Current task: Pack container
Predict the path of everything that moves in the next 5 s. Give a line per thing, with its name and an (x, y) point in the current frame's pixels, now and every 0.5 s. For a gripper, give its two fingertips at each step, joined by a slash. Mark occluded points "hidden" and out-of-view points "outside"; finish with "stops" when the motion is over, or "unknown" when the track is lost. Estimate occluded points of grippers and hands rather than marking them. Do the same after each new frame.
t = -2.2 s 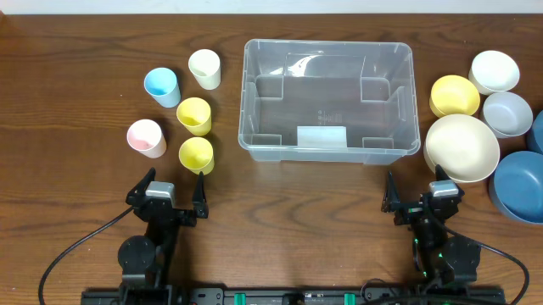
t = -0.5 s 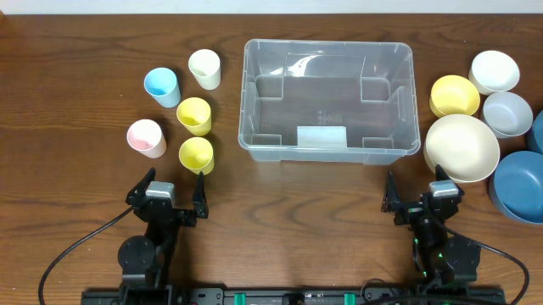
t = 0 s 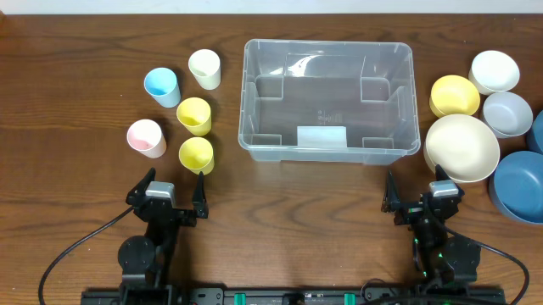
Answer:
robot's right gripper: (388, 173)/(434, 167) (388, 173)/(434, 167) (388, 173)/(434, 167) (388, 173)/(434, 167) (387, 173)/(431, 167) (389, 168)/(431, 162) (416, 165)/(466, 163) (389, 162)/(436, 150) (409, 131)/(456, 145) (481, 127)/(515, 165) (514, 157)/(525, 206)

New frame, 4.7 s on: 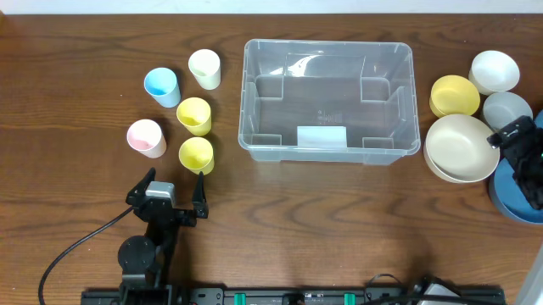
large blue bowl: (525, 187) (525, 187) (525, 187) (525, 187) (525, 189) (525, 193) (524, 200) (523, 211) hidden hidden (348, 65)
robot's right gripper: (495, 133)/(523, 176) (536, 176)/(537, 225) (532, 187)/(530, 232) (525, 197)/(523, 240) (526, 203)/(526, 245) (521, 210)/(521, 247) (528, 236)/(528, 245) (525, 247)/(525, 247) outside (541, 106)/(541, 106) (399, 83)/(399, 83)

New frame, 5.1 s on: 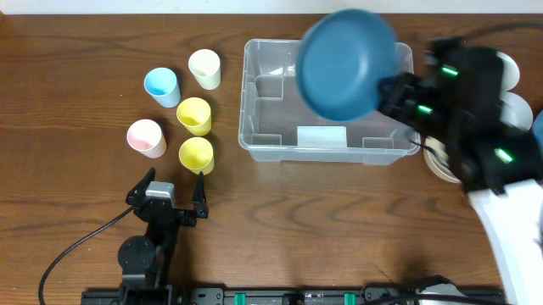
large blue bowl: (348, 65) (319, 81) (300, 94) (296, 103) (293, 107) stops
large cream bowl: (462, 148) (462, 148) (462, 148) (462, 148) (462, 148) (462, 148) (462, 148) (462, 148) (462, 148) (465, 156) (478, 170)
robot's right gripper: (376, 83)/(376, 83) (343, 96)/(343, 96) (331, 114)/(331, 114) (325, 120)/(326, 120) (313, 118)/(323, 123) (311, 110)/(328, 117) (441, 62)/(477, 96) (487, 134)/(514, 171) (467, 159)/(492, 194) (469, 181)/(479, 195) (488, 203)/(488, 203)

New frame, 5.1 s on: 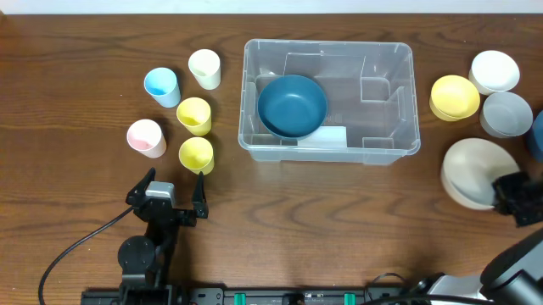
large cream bowl: (481, 174) (482, 88) (363, 61) (304, 79) (298, 92) (292, 104) stops
robot's right gripper: (496, 205)/(496, 205) (532, 96)/(532, 96) (365, 72)/(365, 72) (330, 99)/(330, 99) (327, 104)/(327, 104) (315, 99)/(328, 105) (475, 71)/(510, 108) outside outside outside outside

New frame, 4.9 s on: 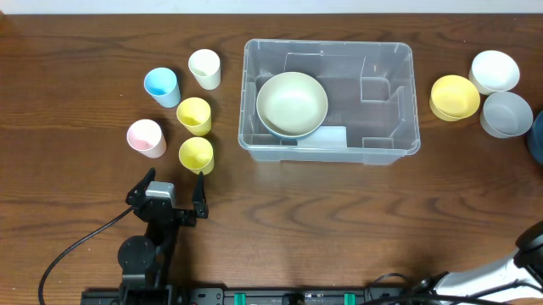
large blue bowl: (540, 136) (540, 137) (540, 153) (541, 187) hidden hidden (310, 67) (303, 78) (294, 94) (290, 101) (291, 101)
robot's right gripper: outside outside outside outside outside (401, 49)/(401, 49) (332, 86)/(332, 86) (322, 105)/(322, 105) (312, 103)/(327, 112) (340, 49)/(373, 71) (498, 75)/(527, 111)

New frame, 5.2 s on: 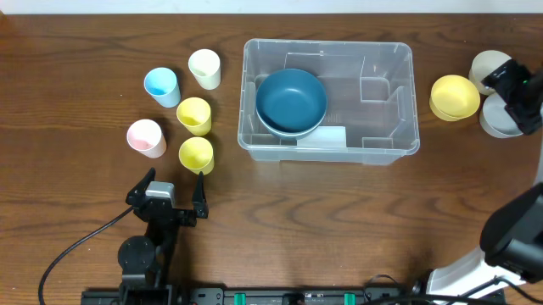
small yellow bowl: (455, 97) (455, 97) (455, 97) (454, 98) (452, 103) (449, 111) (479, 74) (454, 52) (374, 60) (365, 76) (359, 85)
robot's right gripper: (488, 84)/(515, 116) (463, 105)/(486, 134) (456, 107)/(477, 134) (454, 111)/(472, 133) (449, 123)/(466, 143) (457, 133)/(459, 136) (476, 118)/(476, 118) (478, 42)/(478, 42) (393, 76)/(393, 76) (385, 91)/(385, 91) (378, 97)/(379, 98)

